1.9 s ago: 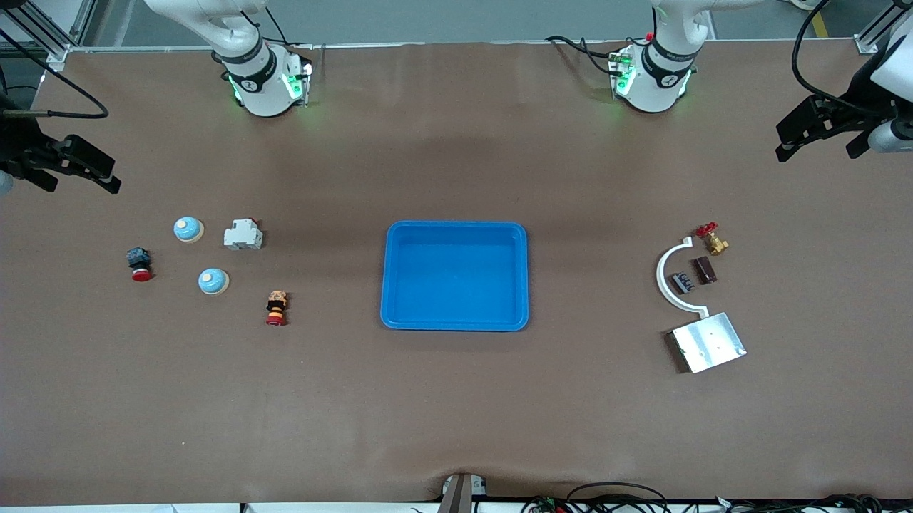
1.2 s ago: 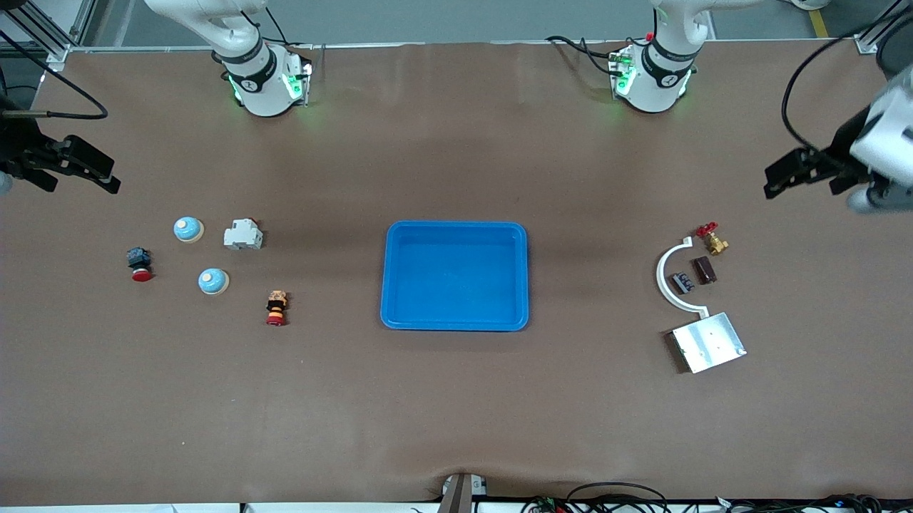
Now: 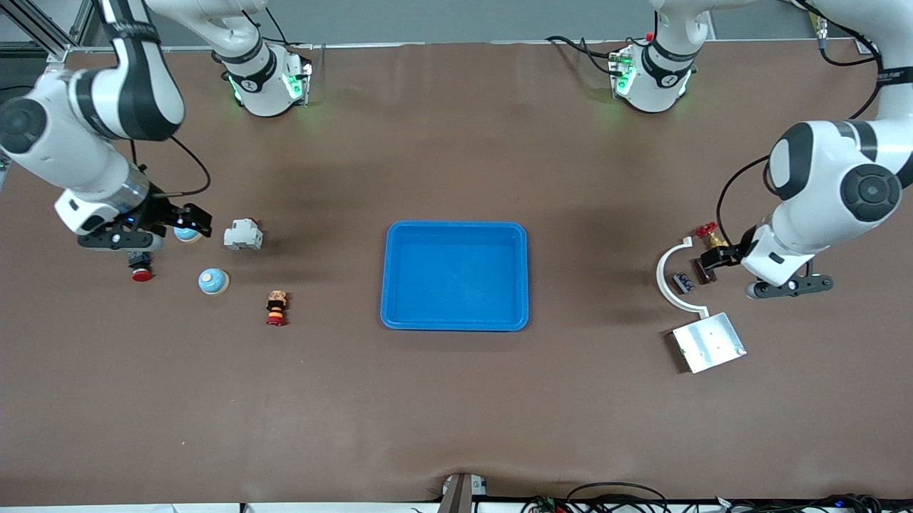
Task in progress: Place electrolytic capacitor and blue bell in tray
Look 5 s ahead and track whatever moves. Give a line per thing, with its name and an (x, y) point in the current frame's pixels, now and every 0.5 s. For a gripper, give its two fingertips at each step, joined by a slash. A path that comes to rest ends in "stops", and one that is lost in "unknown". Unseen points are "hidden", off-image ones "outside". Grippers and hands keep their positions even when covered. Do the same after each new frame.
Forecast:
blue bell: (213, 281) (213, 281) (213, 281) (213, 281) (213, 281) (251, 259) (343, 227) (390, 232) (416, 245) (422, 250) (420, 254)
small black capacitor with grey stripe: (682, 282) (682, 282) (682, 282) (682, 282) (682, 282) (688, 277) (645, 271) (602, 266) (574, 264) stops
robot's left gripper: (708, 267)/(751, 262) (689, 272)/(723, 266) (687, 281)/(707, 275) (682, 285)/(702, 279) (679, 287)/(690, 283) (688, 288)/(701, 285) (645, 280)/(657, 276) (592, 274)/(604, 268) (571, 271)/(583, 265) stops
robot's right gripper: (165, 233)/(207, 233) (180, 266)/(218, 264) (184, 282)/(221, 281) (195, 282)/(231, 281) (202, 284)/(228, 283) (232, 259)/(258, 262) (335, 223)/(358, 232) (384, 216)/(405, 228) (411, 240)/(430, 254) (417, 242)/(437, 256) (411, 248)/(430, 262)

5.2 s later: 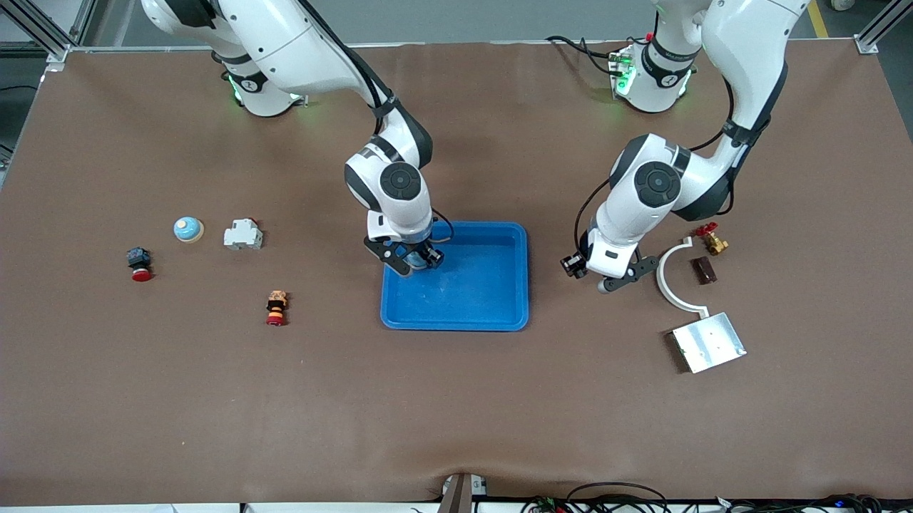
blue bell: (188, 228) (188, 228) (188, 228) (188, 228) hidden (188, 228) (188, 228) (188, 228) (188, 228) (188, 228) (210, 227)
small black capacitor with grey stripe: (571, 265) (554, 263) (507, 257) (494, 250) stops
robot's left gripper: (570, 273)/(581, 267) (563, 273)/(574, 267) (499, 261)/(509, 254) (491, 252)/(501, 244) (499, 266)/(523, 241) (569, 292)/(598, 265) (641, 302)/(674, 279) (667, 296)/(703, 277) (673, 294)/(709, 275) (671, 291)/(708, 272) (655, 288)/(694, 271)
robot's right gripper: (411, 249)/(430, 264) (408, 248)/(434, 270) (374, 255)/(406, 275) (289, 250)/(327, 261) (223, 241)/(262, 244) (178, 237)/(216, 234) (166, 228)/(204, 224) (170, 235)/(205, 230) (175, 236)/(209, 231) stops

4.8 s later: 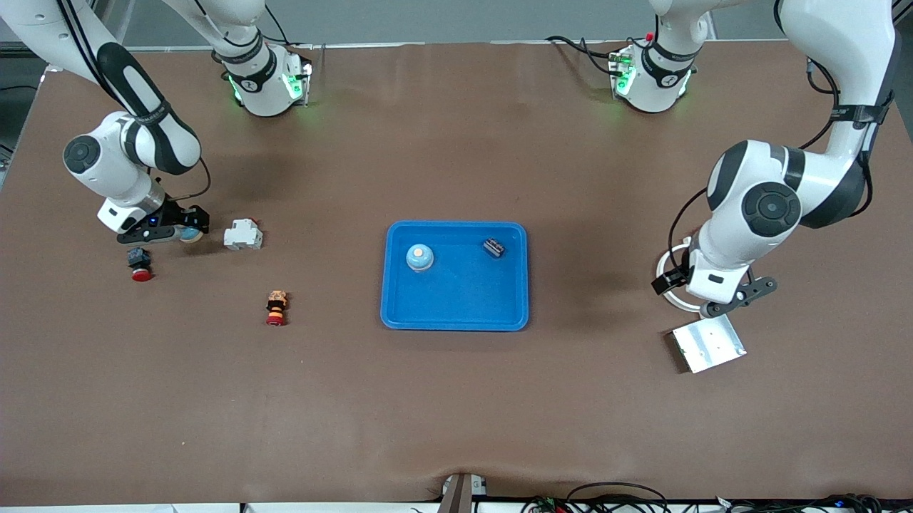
blue bell: (188, 228) (239, 225) (290, 222) (340, 222) (379, 267) (403, 294) (417, 294) stops
robot's left gripper: (663, 289)/(701, 271) (646, 287)/(684, 270) (633, 284)/(671, 267) (634, 283)/(673, 267) (635, 284)/(673, 267) (632, 283)/(670, 266) (632, 284)/(670, 267) (638, 283)/(676, 265) (614, 276)/(651, 258) (591, 270)/(627, 251) (635, 278)/(672, 260)
robot's right gripper: (174, 235)/(204, 230) (185, 231)/(210, 228) (232, 215)/(259, 217) (332, 219)/(357, 229) (381, 266)/(403, 282) (393, 286)/(414, 302) (410, 285)/(429, 301) (409, 287)/(429, 303) (402, 287)/(428, 309) (404, 287)/(431, 309) (389, 269)/(419, 293)

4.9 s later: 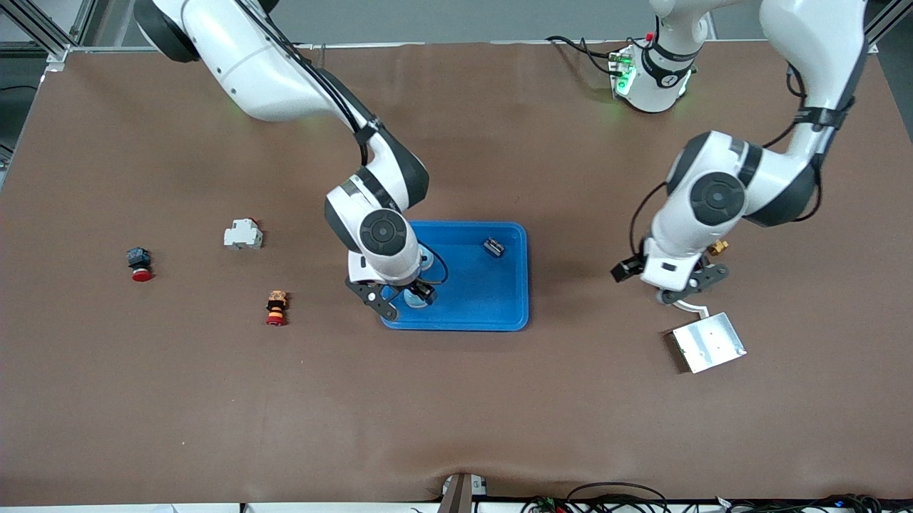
dark brown cylindrical capacitor: (705, 269) (705, 269) (705, 269) (705, 269) (701, 270) (645, 276) (588, 281) (531, 283) (493, 280) stops
robot's left gripper: (622, 277)/(659, 258) (680, 277)/(717, 261) (691, 275)/(722, 260) (699, 275)/(725, 264) (701, 275)/(712, 271) (691, 297)/(702, 292) (604, 295)/(616, 290) (534, 290)/(544, 283) (496, 283)/(505, 276) (490, 295)/(510, 278) (531, 315)/(566, 293)
robot's right gripper: (395, 272)/(424, 296) (330, 269)/(367, 289) (251, 268)/(293, 285) (177, 262)/(225, 270) (111, 233)/(163, 236) (65, 189)/(118, 191) (44, 164)/(99, 166) (27, 160)/(86, 162) (31, 164)/(89, 166) stops

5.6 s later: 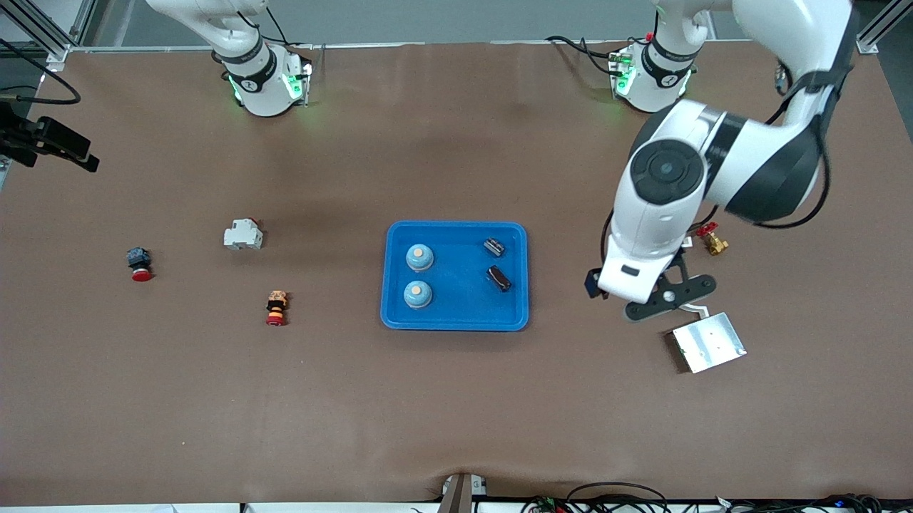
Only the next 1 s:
robot's left gripper: (606, 293)/(655, 274) (658, 264)/(714, 253) (744, 209)/(804, 203)

